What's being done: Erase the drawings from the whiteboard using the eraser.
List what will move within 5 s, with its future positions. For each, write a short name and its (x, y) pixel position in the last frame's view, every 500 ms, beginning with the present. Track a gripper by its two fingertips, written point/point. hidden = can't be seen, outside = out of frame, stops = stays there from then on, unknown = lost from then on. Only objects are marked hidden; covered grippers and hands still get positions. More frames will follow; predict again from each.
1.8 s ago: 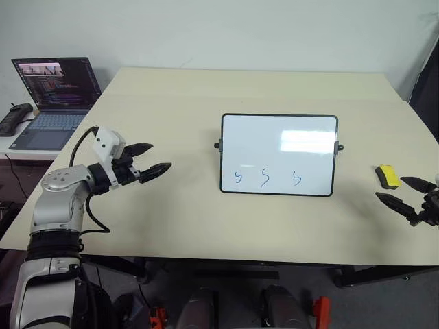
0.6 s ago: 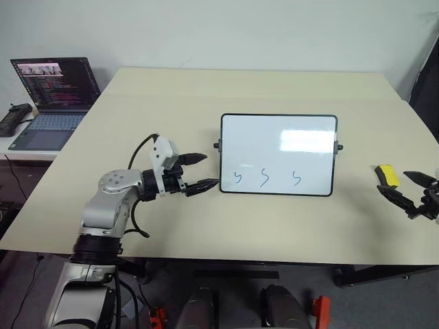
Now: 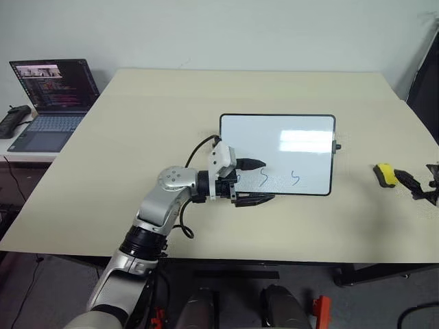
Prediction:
yellow and black eraser: (385, 175) (385, 175) (385, 174) (387, 168) (353, 139) (256, 161) (241, 164) (233, 161) (230, 158) (231, 182) (274, 179)
left gripper: (266, 164)/(275, 196) (298, 178)/(305, 212) (290, 177)/(298, 210) (271, 169)/(280, 202) (201, 150)/(213, 178) (193, 164)/(204, 193) (198, 167)/(211, 196) (198, 172)/(211, 201) (195, 173)/(208, 201) (195, 172)/(208, 200) (195, 166)/(208, 195)
right gripper: (394, 170)/(426, 165) (377, 169)/(402, 167) (377, 168)/(398, 168) (379, 163)/(396, 164) (338, 139)/(357, 130) (244, 166)/(252, 153) (233, 169)/(236, 157) (225, 166)/(229, 154) (226, 162)/(228, 151) (228, 186)/(230, 174) (265, 185)/(271, 172)

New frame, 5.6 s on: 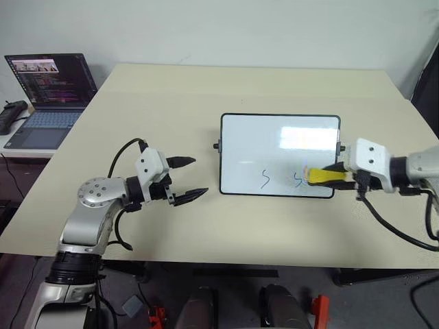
yellow and black eraser: (326, 177) (340, 181) (342, 180) (309, 171) (268, 158) (260, 160) (261, 178) (273, 193) (334, 193) (359, 191) (356, 185)
left gripper: (196, 160)/(209, 188) (199, 157)/(212, 186) (202, 157)/(214, 186) (204, 158)/(215, 187) (206, 159)/(217, 188) (208, 164)/(219, 194) (207, 166)/(218, 195) (205, 163)/(216, 192) (195, 156)/(207, 185) (192, 153)/(205, 182) (194, 151)/(206, 180)
right gripper: (311, 184)/(320, 169) (324, 188)/(334, 173) (327, 187)/(336, 172) (295, 177)/(304, 162) (255, 164)/(264, 149) (249, 165)/(257, 153) (252, 182)/(258, 170) (263, 197)/(269, 186) (318, 198)/(330, 185) (340, 196)/(354, 182) (338, 191)/(352, 178)

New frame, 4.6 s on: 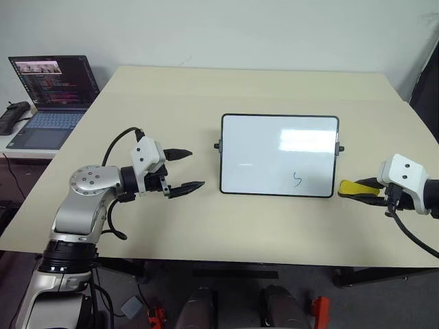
yellow and black eraser: (359, 190) (356, 184) (350, 179) (348, 175) (302, 179) (298, 155) (305, 164) (315, 172) (324, 178) (284, 180) (292, 172)
left gripper: (193, 153)/(205, 182) (194, 150)/(207, 180) (196, 148)/(208, 178) (197, 147)/(209, 178) (201, 152)/(212, 182) (203, 158)/(214, 186) (204, 158)/(215, 187) (205, 159)/(216, 187) (206, 159)/(217, 188) (209, 156)/(219, 186) (211, 157)/(222, 187)
right gripper: (340, 195)/(354, 182) (337, 190)/(351, 176) (333, 185)/(346, 172) (331, 181)/(344, 168) (288, 182)/(300, 171) (287, 158)/(298, 147) (296, 167)/(306, 157) (308, 176)/(317, 166) (317, 182)/(326, 173) (277, 184)/(283, 173) (280, 175)/(291, 164)

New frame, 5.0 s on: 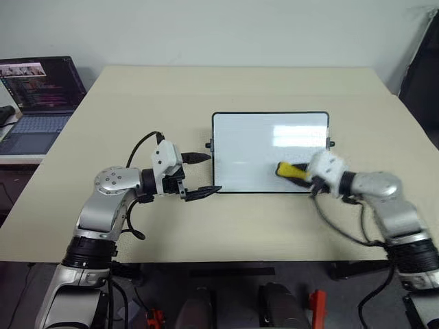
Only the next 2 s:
yellow and black eraser: (292, 172) (403, 146) (405, 184) (402, 182) hidden
left gripper: (211, 157)/(222, 187) (292, 149)/(304, 184) (314, 164)/(324, 201) (292, 161)/(303, 194) (209, 114)/(233, 134)
right gripper: (280, 175)/(291, 164) (392, 139)/(412, 141) (397, 180)/(414, 180) (388, 182)/(417, 173) (361, 154)/(399, 147)

